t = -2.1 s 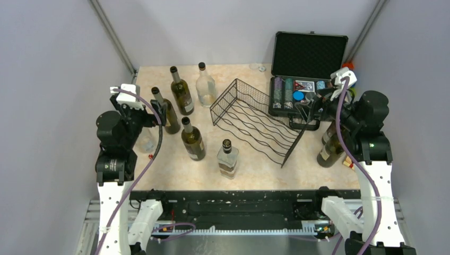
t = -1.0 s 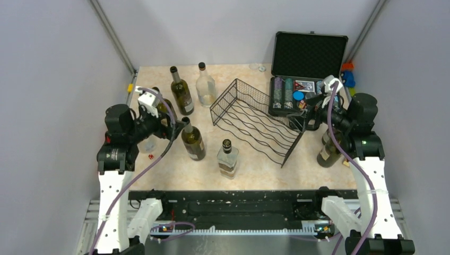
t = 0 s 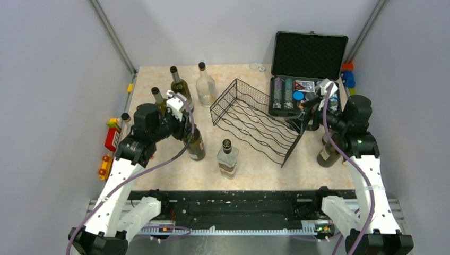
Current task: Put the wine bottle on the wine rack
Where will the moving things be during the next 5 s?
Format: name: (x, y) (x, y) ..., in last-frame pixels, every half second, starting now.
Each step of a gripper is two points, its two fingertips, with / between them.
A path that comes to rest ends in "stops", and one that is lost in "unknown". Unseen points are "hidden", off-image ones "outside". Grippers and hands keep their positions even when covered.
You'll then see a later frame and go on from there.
green wine bottle with white label: (193, 141) (185, 137) (175, 133) stops
robot's left gripper: (190, 121)/(196, 125) (179, 116)/(186, 119) (168, 110)/(175, 111) (160, 108)/(175, 110) (160, 98)/(183, 105) (203, 115)/(216, 131) (229, 136)/(236, 157) (228, 142)/(233, 157) (230, 144)/(233, 154) stops
robot's right gripper: (286, 118)/(301, 104) (286, 117)/(301, 104) (286, 117)/(301, 103) (286, 116)/(301, 103) (282, 119)/(296, 104) (272, 131)/(283, 114) (272, 137)/(282, 120) stops

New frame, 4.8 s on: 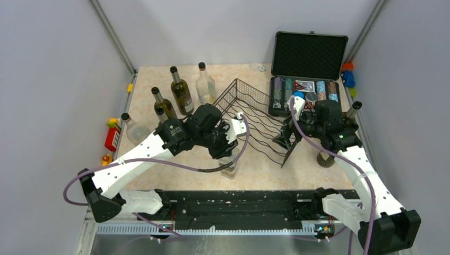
clear square bottle with black and gold label: (228, 161) (227, 154) (228, 144) (233, 138) (238, 131) (238, 124) (239, 126) (239, 134) (238, 143) (238, 146) (238, 147)
robot's left gripper: (229, 148)/(232, 155) (227, 137)/(230, 143) (221, 124)/(225, 128) (223, 116)/(227, 119) (224, 110)/(227, 112) (223, 101)/(226, 102) (219, 104)/(222, 105) (205, 108)/(215, 116) (208, 122)/(213, 143) (211, 126)/(210, 148) (214, 127)/(210, 149)
robot's right gripper: (272, 139)/(283, 122) (260, 139)/(268, 120) (245, 146)/(249, 129) (241, 147)/(244, 130) (242, 150)/(245, 132) (243, 149)/(245, 133) (247, 146)/(249, 133) (255, 155)/(257, 143) (254, 164)/(254, 152) (252, 164)/(252, 153) (252, 166)/(252, 156)

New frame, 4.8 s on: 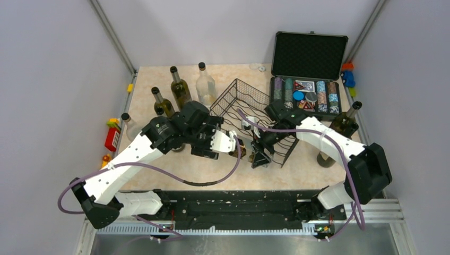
clear square bottle with black and gold label: (238, 147) (238, 148) (238, 149) (238, 149) (237, 150) (234, 152) (228, 152) (224, 150) (223, 146) (225, 143) (226, 139)
robot's left gripper: (213, 126)/(210, 148) (217, 129)/(212, 149) (216, 132)/(212, 145) (214, 136)/(211, 144) (211, 140)/(210, 148) (204, 146)/(204, 154) (193, 157)/(194, 164) (193, 163)/(197, 169) (195, 162)/(199, 167) (197, 160)/(201, 165) (200, 157)/(204, 162)
robot's right gripper: (252, 166)/(252, 155) (252, 167)/(251, 156) (252, 167)/(251, 157) (253, 168)/(252, 157) (251, 167)/(250, 153) (252, 164)/(251, 145) (259, 156)/(259, 136) (260, 155)/(262, 134) (261, 157)/(263, 136) stops

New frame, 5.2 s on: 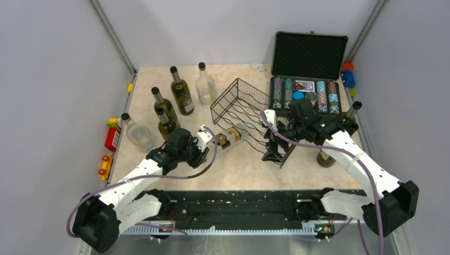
clear square bottle with black and gold label: (227, 138) (223, 134) (220, 130) (221, 126) (222, 122) (225, 118) (229, 112) stops
robot's left gripper: (202, 155)/(206, 160) (200, 153)/(204, 157) (198, 150)/(202, 154) (200, 146)/(204, 150) (204, 141)/(209, 144) (210, 137)/(214, 140) (214, 133)/(219, 136) (217, 128)/(222, 131) (215, 127)/(224, 132) (210, 122)/(224, 130) (202, 107)/(217, 119)

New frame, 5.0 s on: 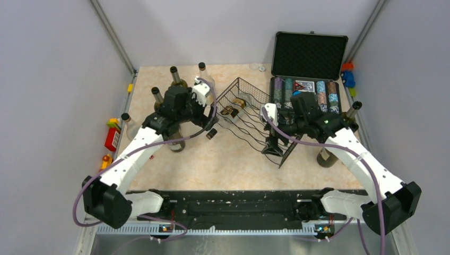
green wine bottle with white label: (172, 134) (172, 134) (172, 134) (172, 134) (172, 134) (172, 134) (178, 132) (196, 138) (209, 129) (217, 118) (221, 116)
robot's left gripper: (202, 108)/(218, 119) (181, 97)/(200, 109) (155, 101)/(176, 109) (152, 109)/(169, 114) (158, 116)/(171, 119) (162, 116)/(169, 118) (167, 117)/(174, 119) (178, 119)/(184, 121) (189, 105)/(193, 106) (194, 93)/(197, 93) (197, 92)/(199, 91)
robot's right gripper: (262, 151)/(264, 129) (261, 151)/(264, 129) (261, 152)/(263, 130) (261, 154)/(263, 132) (261, 155)/(263, 134) (261, 157)/(263, 135) (247, 151)/(248, 130) (230, 146)/(230, 125) (224, 139)/(224, 117) (226, 136)/(231, 115) (226, 136)/(233, 117)

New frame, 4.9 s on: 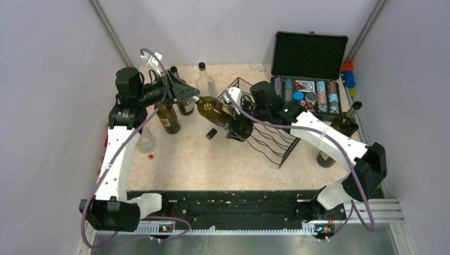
green wine bottle with white label: (221, 116) (222, 116) (225, 117) (232, 119) (239, 128) (240, 138) (240, 139) (240, 139) (240, 139) (238, 140) (234, 141)
robot's left gripper: (196, 91)/(199, 90) (197, 92)/(200, 91) (197, 93)/(199, 92) (190, 100)/(200, 101) (181, 95)/(195, 113) (202, 117)/(205, 141) (213, 122)/(211, 145) (212, 124)/(208, 143) (211, 127)/(209, 138) (211, 131)/(210, 139) (203, 136)/(202, 143)
robot's right gripper: (226, 136)/(233, 117) (228, 136)/(235, 117) (232, 134)/(237, 118) (248, 136)/(254, 120) (254, 149)/(257, 132) (252, 156)/(253, 140) (252, 158)/(251, 142) (252, 160)/(252, 144) (253, 160)/(252, 144) (254, 160)/(254, 144) (252, 158)/(252, 139)

